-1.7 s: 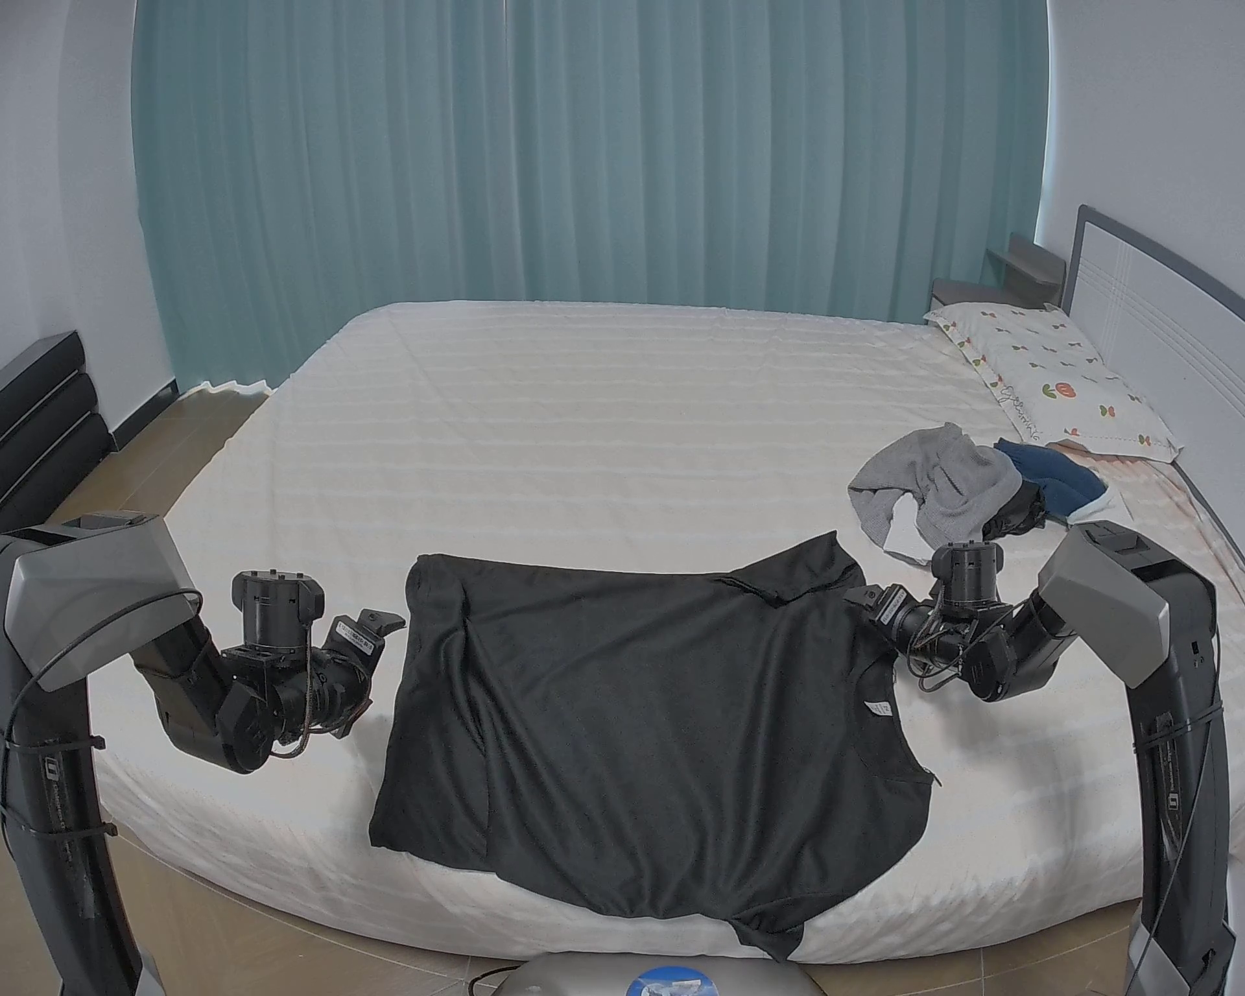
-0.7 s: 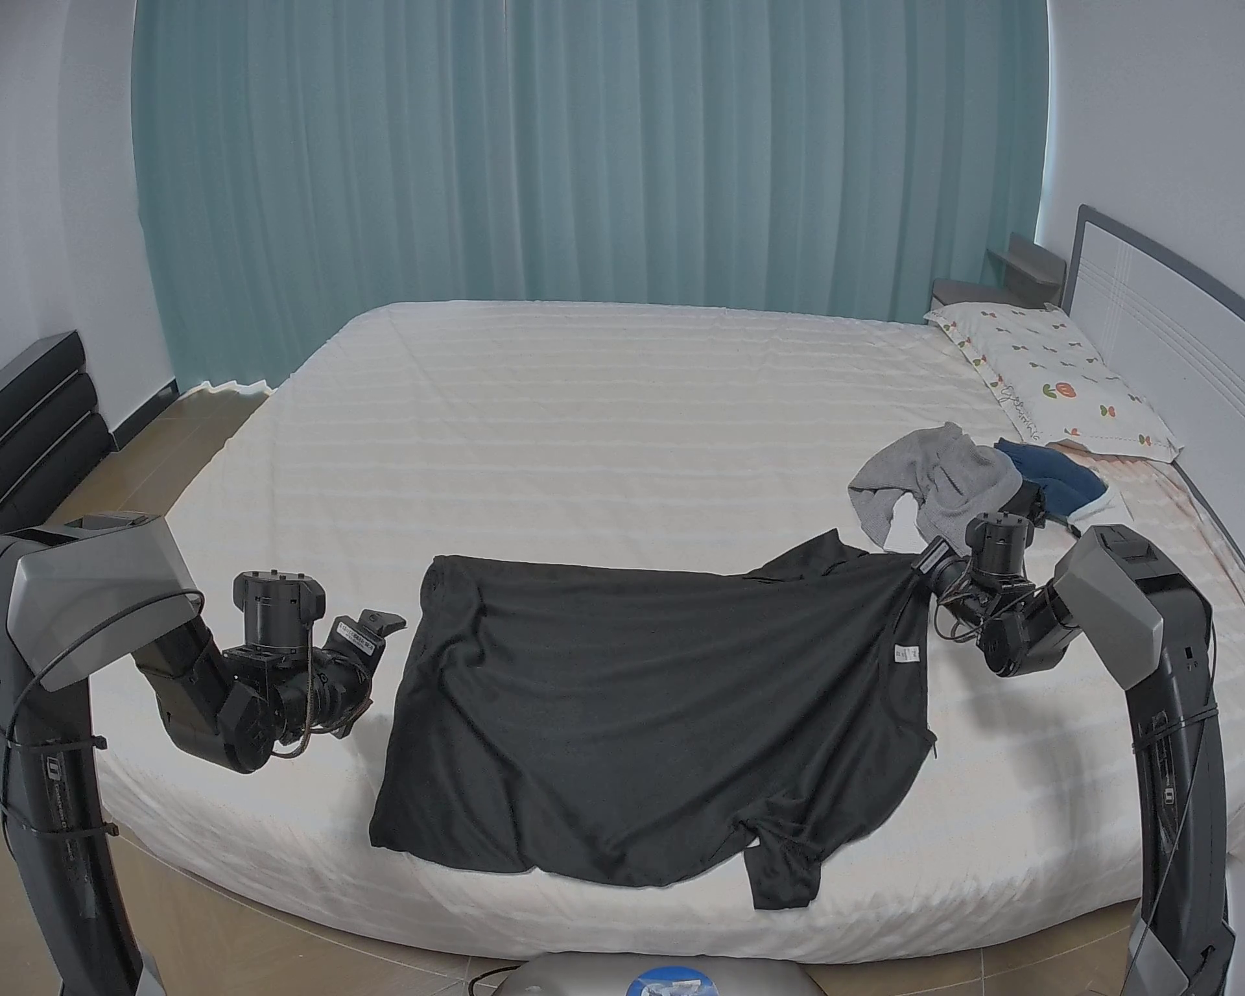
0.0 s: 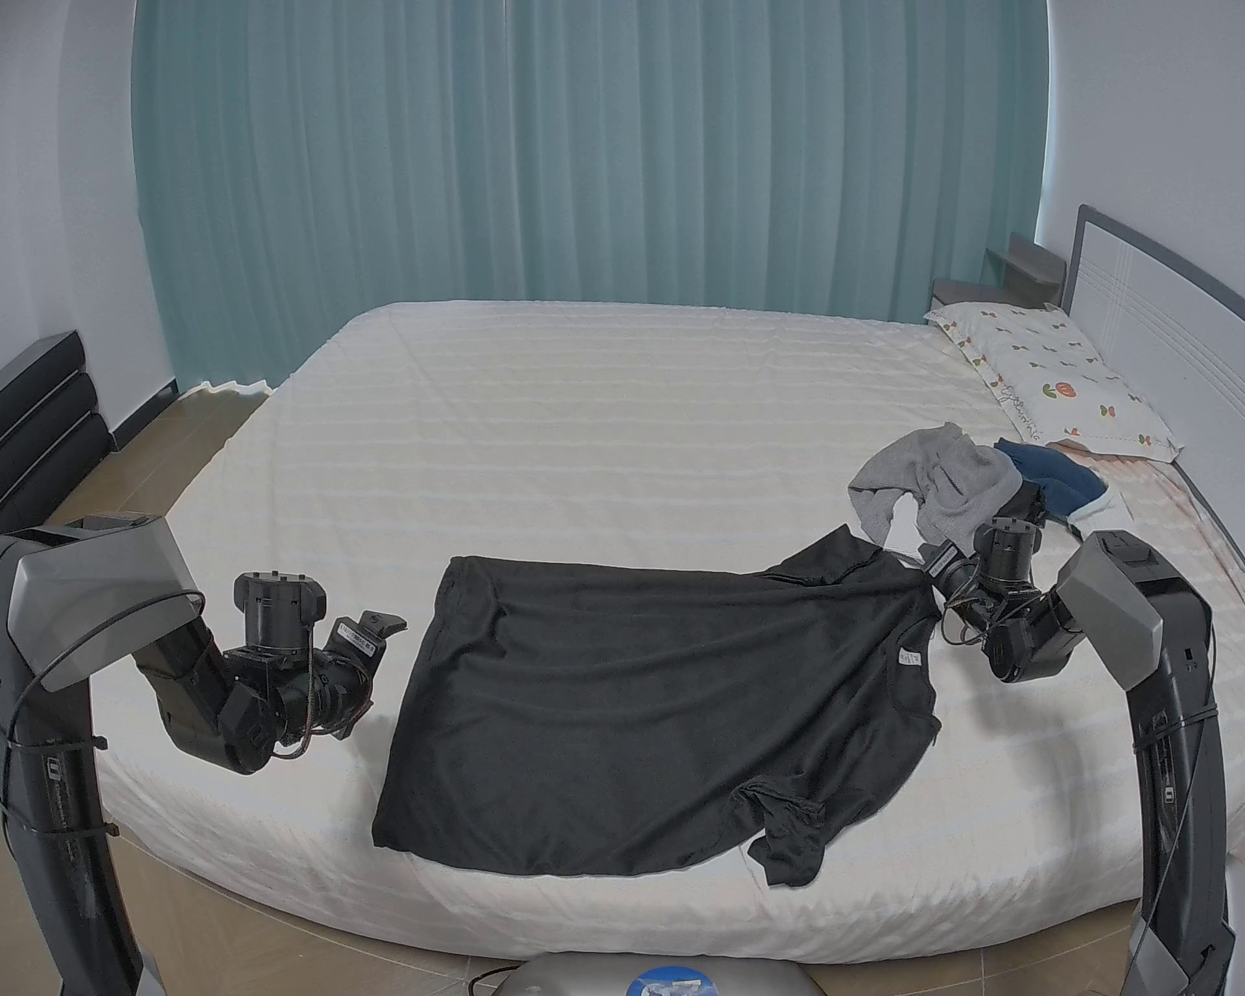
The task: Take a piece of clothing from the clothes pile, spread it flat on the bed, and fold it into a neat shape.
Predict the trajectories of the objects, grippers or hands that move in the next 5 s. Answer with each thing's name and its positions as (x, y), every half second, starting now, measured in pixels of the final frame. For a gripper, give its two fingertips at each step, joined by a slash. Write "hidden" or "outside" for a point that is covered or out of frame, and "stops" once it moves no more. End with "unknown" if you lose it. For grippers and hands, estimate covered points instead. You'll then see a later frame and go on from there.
black T-shirt: (659, 704) (659, 701) (660, 689) (661, 669) (662, 668) (668, 658) (676, 644) (677, 643) (677, 645) (680, 646) (687, 650)
robot's left gripper: (371, 702)/(404, 628) (371, 709)/(409, 637) (369, 737)/(423, 678) (365, 801)/(438, 767) (403, 786)/(421, 778) (379, 718)/(383, 714) (350, 660)/(353, 656) (348, 653)/(351, 649) (353, 662)/(355, 658) (355, 667)/(358, 662) (357, 680)/(360, 676)
robot's right gripper: (923, 542)/(955, 577) (915, 614)/(961, 659) (903, 657)/(941, 713) (898, 693)/(935, 746) (890, 702)/(929, 754) (865, 702)/(907, 750) (889, 697)/(900, 710) (929, 690)/(931, 692) (842, 711)/(892, 753) (845, 750)/(850, 754) (913, 748)/(916, 751)

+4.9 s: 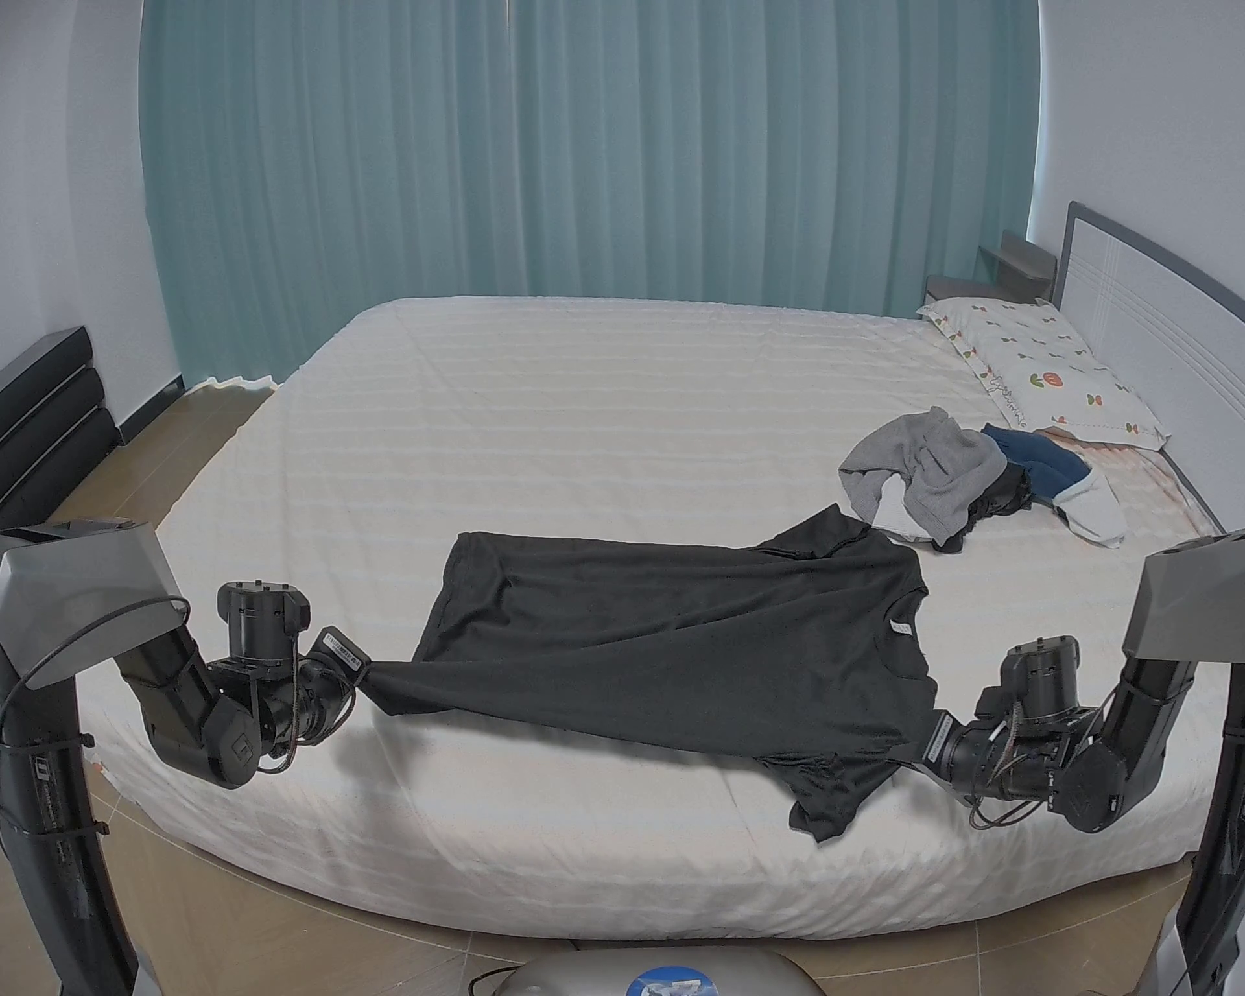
black T-shirt: (687, 648) (690, 660) (693, 672) (694, 679) (694, 679) (694, 679) (694, 679) (694, 677) (694, 674) (694, 670) (692, 653)
robot's left gripper: (356, 674)/(359, 670) (369, 705)/(372, 701) (371, 717)/(375, 714) (371, 717)/(375, 714) (371, 719)/(375, 715) (372, 720)/(376, 717) (373, 720)/(376, 717) (366, 716)/(370, 712) (352, 693)/(355, 689) (352, 693)/(355, 690) (339, 656)/(342, 652)
robot's right gripper: (899, 746)/(902, 749) (947, 758)/(951, 760) (898, 741)/(955, 769) (857, 755)/(912, 795) (785, 779)/(848, 810) (757, 828)/(829, 844) (750, 855)/(824, 856) (877, 709)/(928, 745) (935, 681)/(976, 725) (929, 715)/(936, 722) (950, 641)/(952, 643)

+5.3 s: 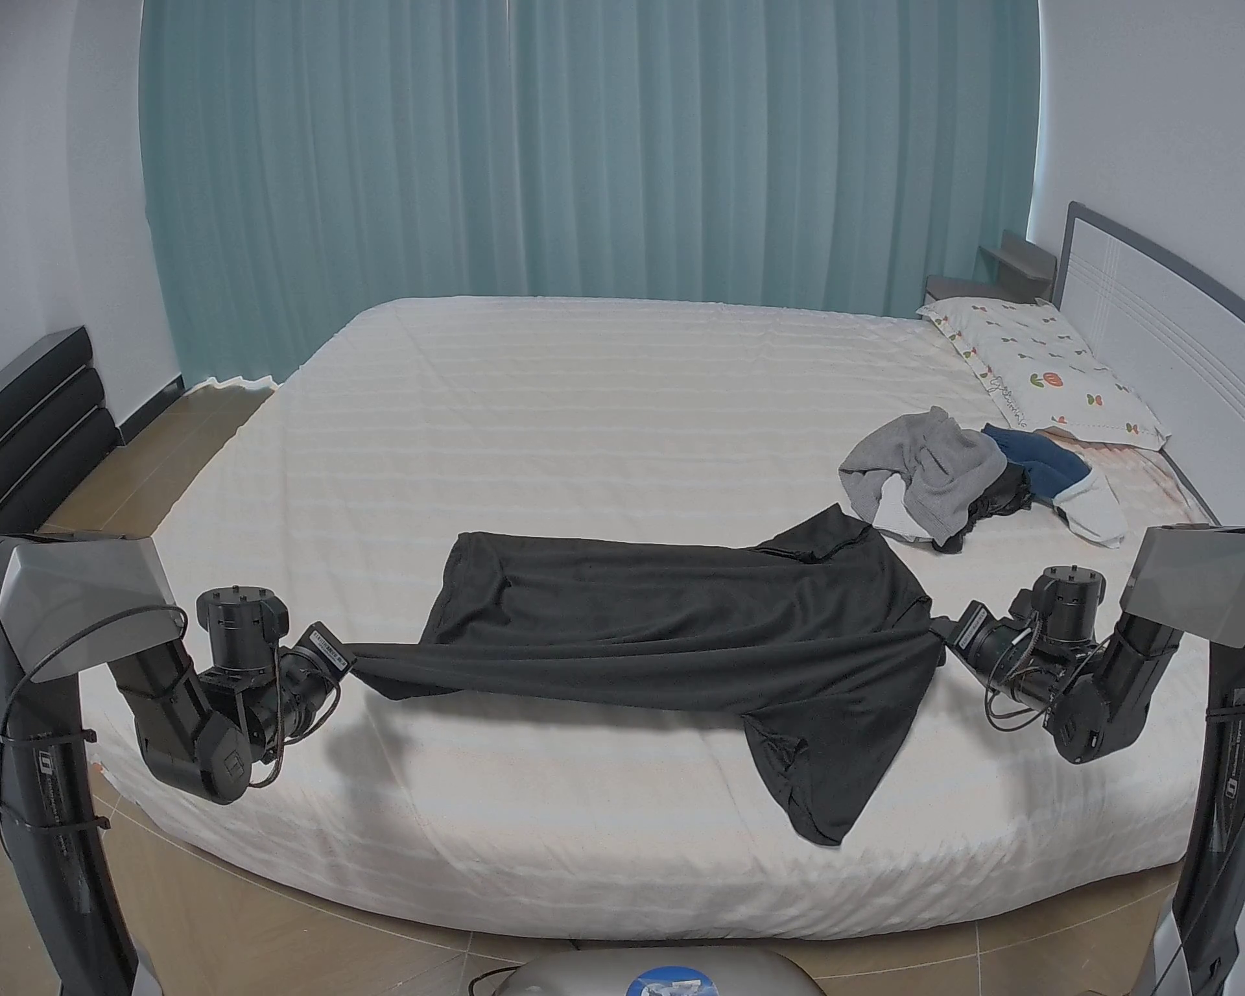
black T-shirt: (689, 636) (682, 636) (681, 638) (681, 640) (681, 647) (682, 670) (682, 693) (682, 705) (685, 708) (694, 709) (703, 710)
robot's left gripper: (336, 656)/(339, 652) (337, 665)/(340, 661) (340, 669)/(343, 665) (341, 671)/(344, 667) (348, 680)/(351, 676) (358, 748)/(362, 746) (357, 806)/(362, 805) (365, 831)/(370, 831) (331, 820)/(412, 820) (337, 772)/(413, 755) (339, 761)/(414, 739)
robot's right gripper: (939, 612)/(941, 614) (893, 607)/(935, 649) (847, 692)/(895, 728) (824, 715)/(872, 742) (904, 743)/(907, 744) (974, 784)/(977, 786) (988, 809)/(991, 810) (979, 819)/(982, 819) (960, 782)/(1001, 808) (970, 722)/(989, 776) (964, 729)/(984, 784)

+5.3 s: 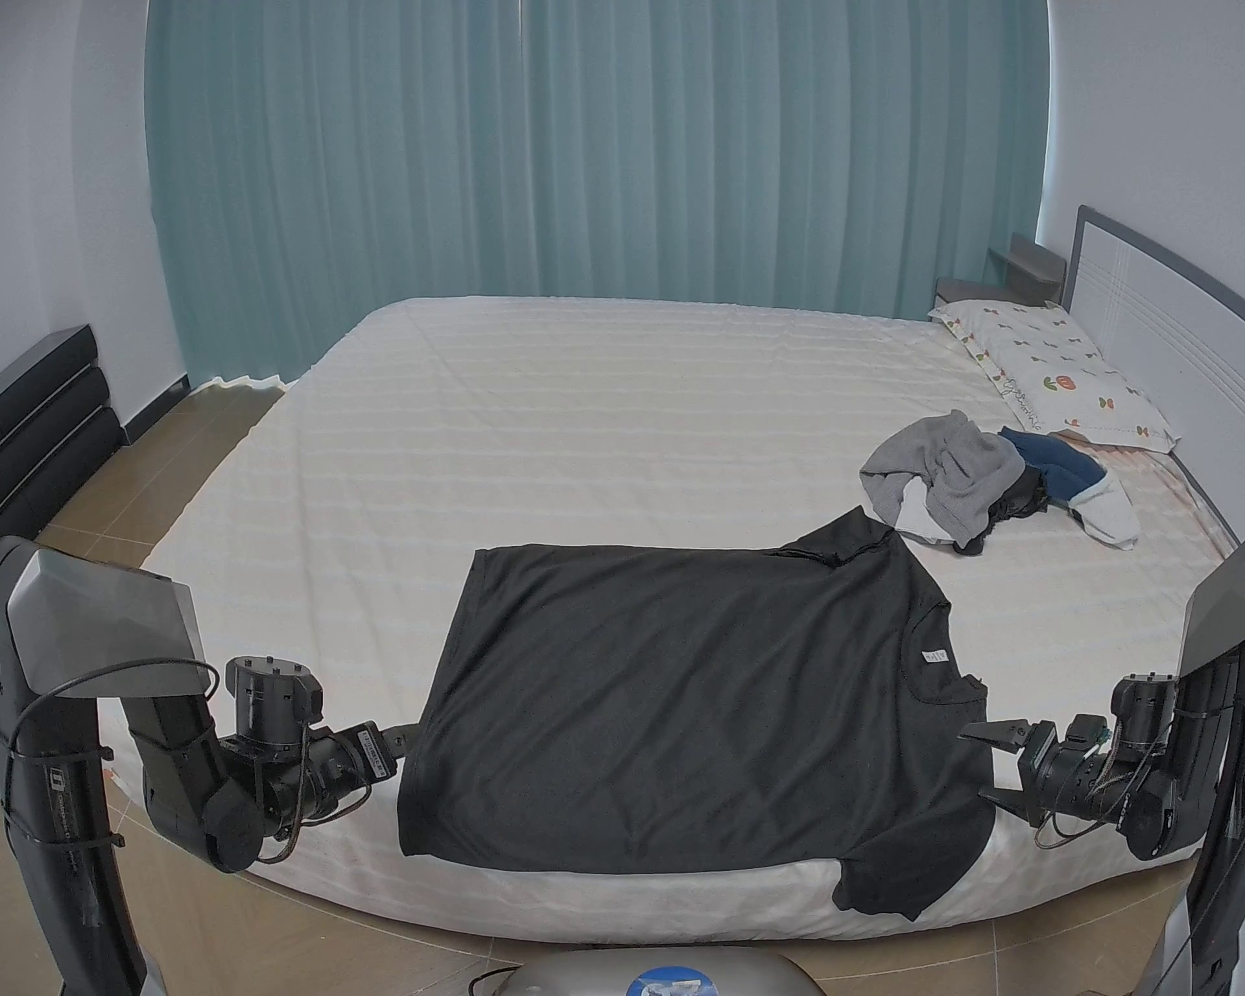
black T-shirt: (708, 710) (712, 741) (714, 749) (714, 749) (714, 749) (714, 749) (714, 749) (711, 748) (703, 744) stops
robot's left gripper: (341, 754)/(413, 727) (351, 733)/(417, 693) (379, 671)/(438, 620) (372, 616)/(431, 560) (399, 554)/(452, 498) (446, 591)/(494, 539) (458, 608)/(503, 561) (464, 572)/(467, 569) (447, 553)/(450, 551) (446, 558)/(449, 555) (429, 549)/(431, 546)

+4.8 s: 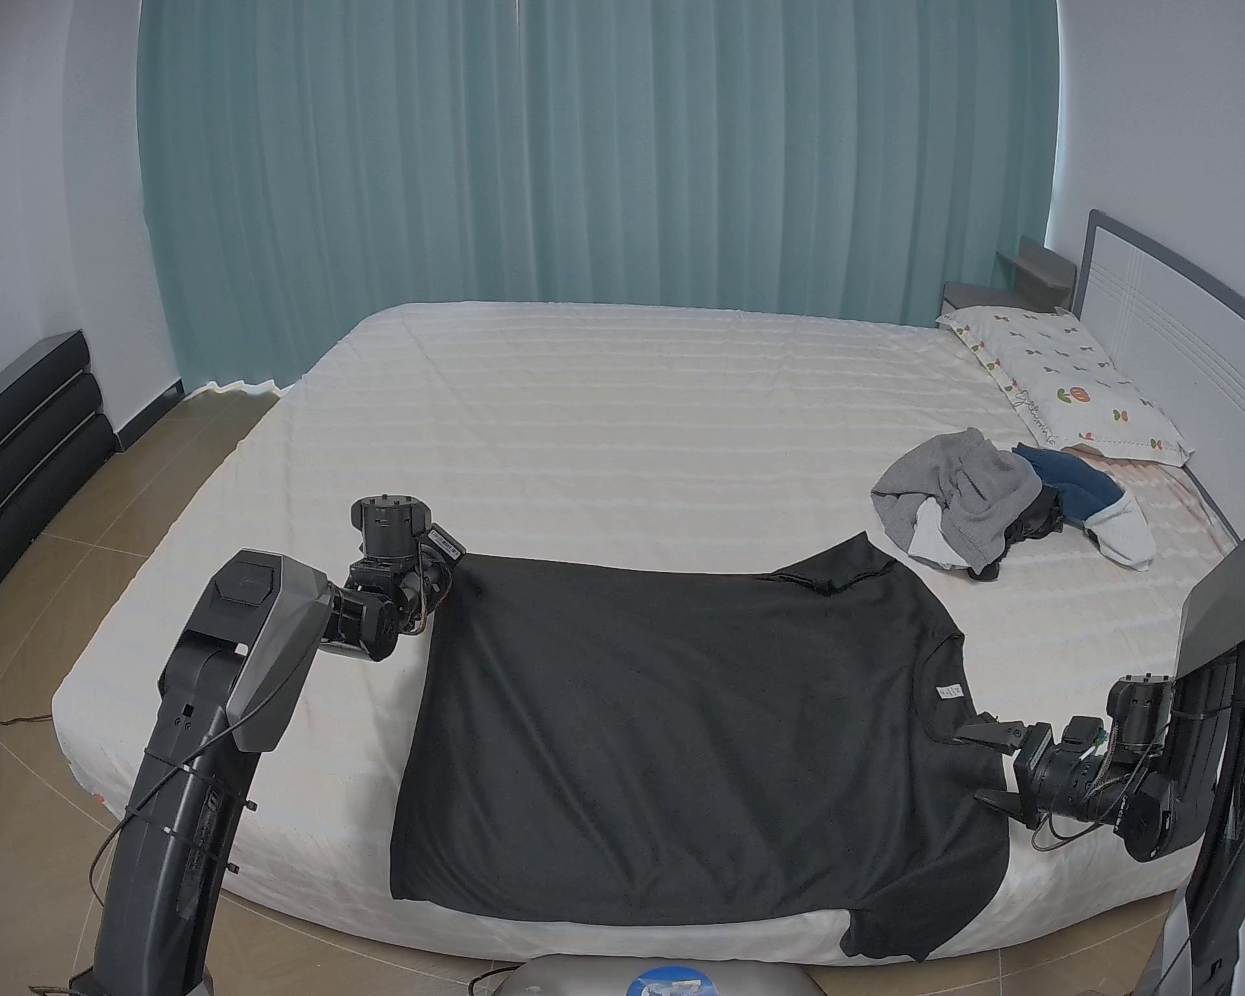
robot's left gripper: (437, 555)/(439, 552) (420, 551)/(422, 548) (421, 557)/(423, 554) (406, 595)/(448, 540) (402, 586)/(438, 521) (407, 583)/(440, 514) (415, 594)/(449, 526) (410, 600)/(449, 535) (408, 598)/(446, 537) (419, 607)/(458, 553) (441, 581)/(443, 578)
robot's right gripper: (963, 727)/(981, 785) (963, 728)/(981, 785) (963, 728)/(981, 785) (958, 712)/(980, 768) (898, 604)/(933, 658) (808, 512)/(853, 567) (858, 509)/(902, 557) (871, 540)/(919, 580) (900, 561)/(903, 564) (918, 533)/(921, 536) (925, 525)/(928, 528)

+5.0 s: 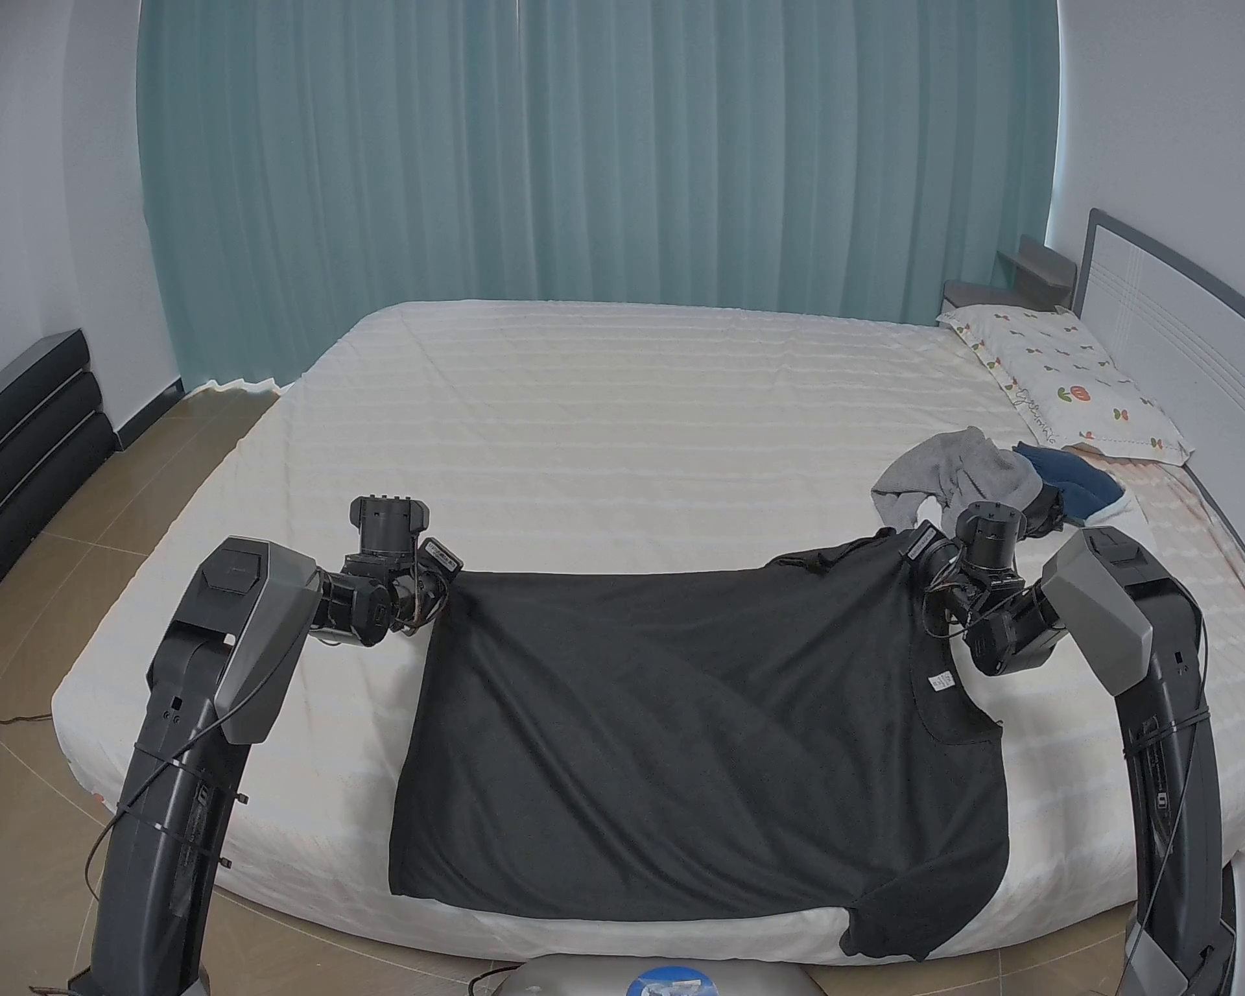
black T-shirt: (702, 739) (703, 708) (708, 698) (708, 710) (709, 722) (710, 726) (710, 726) (710, 726) (709, 720) (707, 707) (706, 700)
robot's left gripper: (441, 581)/(443, 578) (428, 536)/(430, 533) (432, 537)/(434, 534) (441, 543)/(444, 540) (426, 574)/(467, 524) (401, 549)/(444, 491) (394, 516)/(440, 450) (394, 601)/(447, 536) (388, 739)/(447, 675) (350, 790)/(418, 734) (389, 819)/(460, 769)
robot's right gripper: (925, 525)/(928, 528) (941, 504)/(943, 506) (945, 483)/(947, 485) (937, 520)/(939, 522) (914, 514)/(955, 546) (931, 519)/(978, 559) (958, 557)/(1000, 606) (965, 595)/(1004, 648) (955, 683)/(992, 733) (947, 743)/(983, 790) (947, 748)/(983, 795)

